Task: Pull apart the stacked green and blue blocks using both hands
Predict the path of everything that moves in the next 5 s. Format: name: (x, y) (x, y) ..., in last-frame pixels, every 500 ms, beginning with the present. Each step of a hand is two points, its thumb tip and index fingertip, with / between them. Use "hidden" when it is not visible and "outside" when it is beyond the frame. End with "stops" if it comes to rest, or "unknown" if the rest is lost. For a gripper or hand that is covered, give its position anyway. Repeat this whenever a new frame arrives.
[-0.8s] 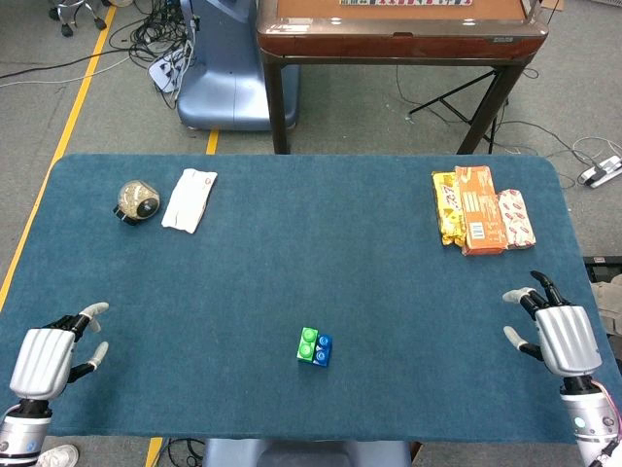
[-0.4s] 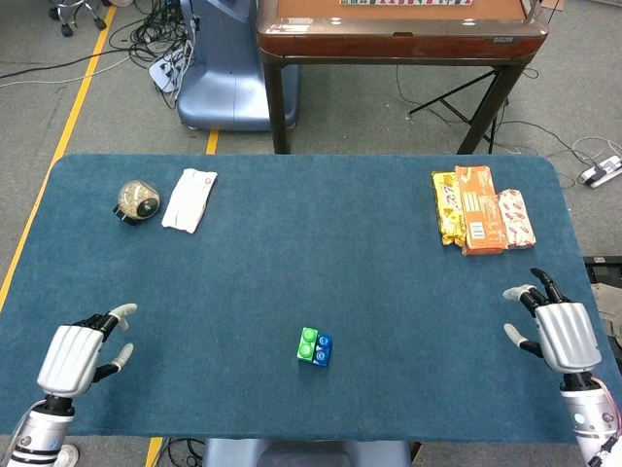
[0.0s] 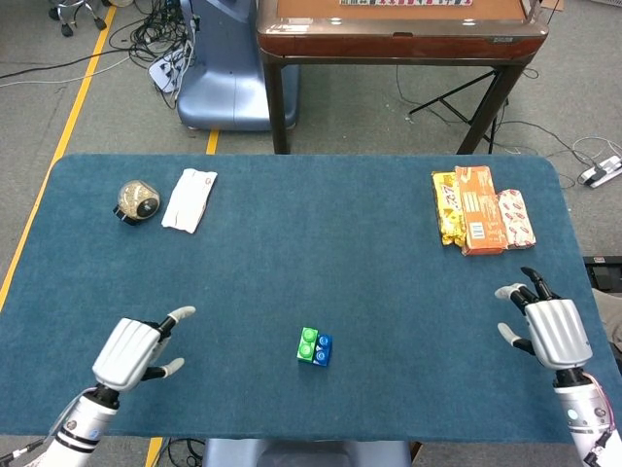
left robot hand: (183, 361)/(193, 309) (243, 364)/(268, 313) (288, 368)/(320, 319) (298, 365)/(329, 319) (297, 365)/(325, 320) (300, 364)/(327, 318) (298, 359)/(322, 315) (296, 357)/(316, 319) (296, 360)/(314, 325) (297, 362)/(313, 327) (295, 356)/(307, 319)
right robot hand: (500, 325)/(497, 293) (501, 323)/(499, 291) (502, 323)/(499, 291) (499, 324)/(496, 292) (496, 325)/(492, 294) (494, 326)/(490, 295) (492, 327)/(488, 296) (491, 328)/(487, 297) (489, 328)/(486, 297) (484, 327)/(480, 296) (458, 324)/(453, 292)

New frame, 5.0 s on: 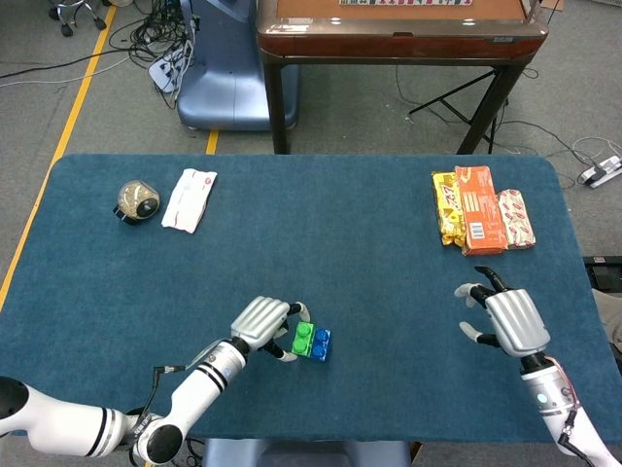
green block: (303, 339) (297, 320) (294, 306) (296, 305) (299, 307) (302, 309) (304, 311) (304, 312) (295, 305) (286, 303) (287, 308)
blue block: (314, 343) (313, 322) (312, 305) (315, 304) (319, 306) (320, 307) (321, 309) (322, 310) (328, 310) (344, 305) (357, 293)
left robot hand: (295, 357)/(307, 320) (294, 340)/(298, 301) (293, 327)/(292, 287) (296, 326)/(293, 286) (299, 329)/(297, 288) (301, 330)/(299, 290) (303, 333)/(301, 292) (303, 334)/(301, 293) (295, 326)/(291, 286) (280, 328)/(279, 280) (263, 340)/(268, 277)
right robot hand: (461, 324)/(456, 293) (417, 324)/(407, 275) (376, 323)/(364, 262) (350, 322)/(338, 261) (334, 324)/(321, 262) (327, 328)/(314, 271) (323, 328)/(312, 285) (324, 328)/(315, 291) (333, 328)/(324, 291) (351, 323)/(340, 286) (372, 314)/(360, 272)

